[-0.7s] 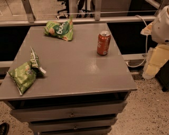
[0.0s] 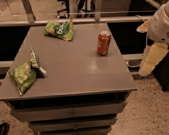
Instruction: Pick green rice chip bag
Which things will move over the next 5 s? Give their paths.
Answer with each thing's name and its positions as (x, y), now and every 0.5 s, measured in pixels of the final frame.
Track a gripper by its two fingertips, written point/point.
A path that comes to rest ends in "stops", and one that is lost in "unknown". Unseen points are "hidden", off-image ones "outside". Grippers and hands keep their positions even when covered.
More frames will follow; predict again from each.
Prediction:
robot gripper: (142, 74)/(137, 30) (117, 61)/(116, 20) (92, 48)/(95, 11) (86, 47)/(90, 11) (70, 46)/(76, 13) (53, 39)/(61, 11) (47, 39)/(55, 14) (47, 42)/(54, 20) (49, 40)/(54, 24) (53, 34)/(55, 26) (54, 26)/(55, 22)

